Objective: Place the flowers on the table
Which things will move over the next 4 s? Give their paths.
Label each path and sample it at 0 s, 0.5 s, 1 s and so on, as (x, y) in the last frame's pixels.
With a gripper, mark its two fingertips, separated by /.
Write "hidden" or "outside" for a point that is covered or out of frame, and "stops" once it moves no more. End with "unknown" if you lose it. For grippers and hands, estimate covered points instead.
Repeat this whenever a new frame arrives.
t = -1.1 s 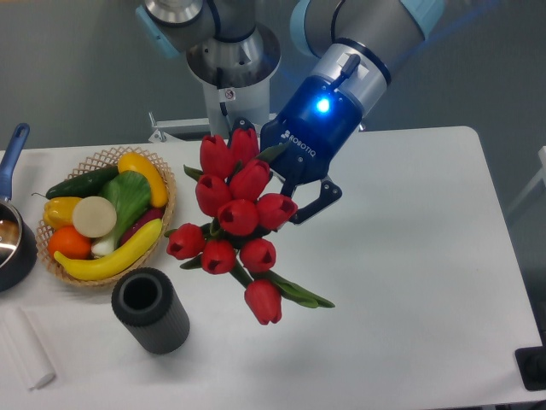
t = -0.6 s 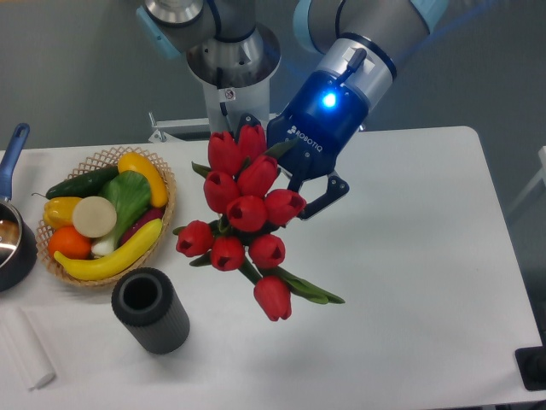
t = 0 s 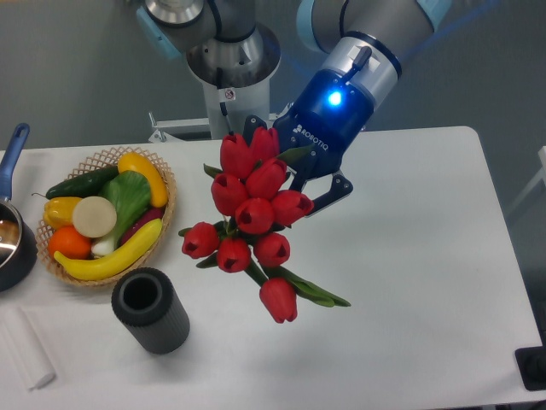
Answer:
red tulip bouquet: (258, 220) (276, 241) (303, 266) (303, 270) (303, 274) (302, 277) stops
gripper: (263, 234)/(236, 214) (286, 251)/(258, 235) (324, 267)/(300, 256) (328, 268)/(310, 256) (314, 283)/(300, 269) (311, 286)/(295, 268) (325, 288)/(293, 257) (351, 278)/(313, 245) (389, 209)/(351, 172)

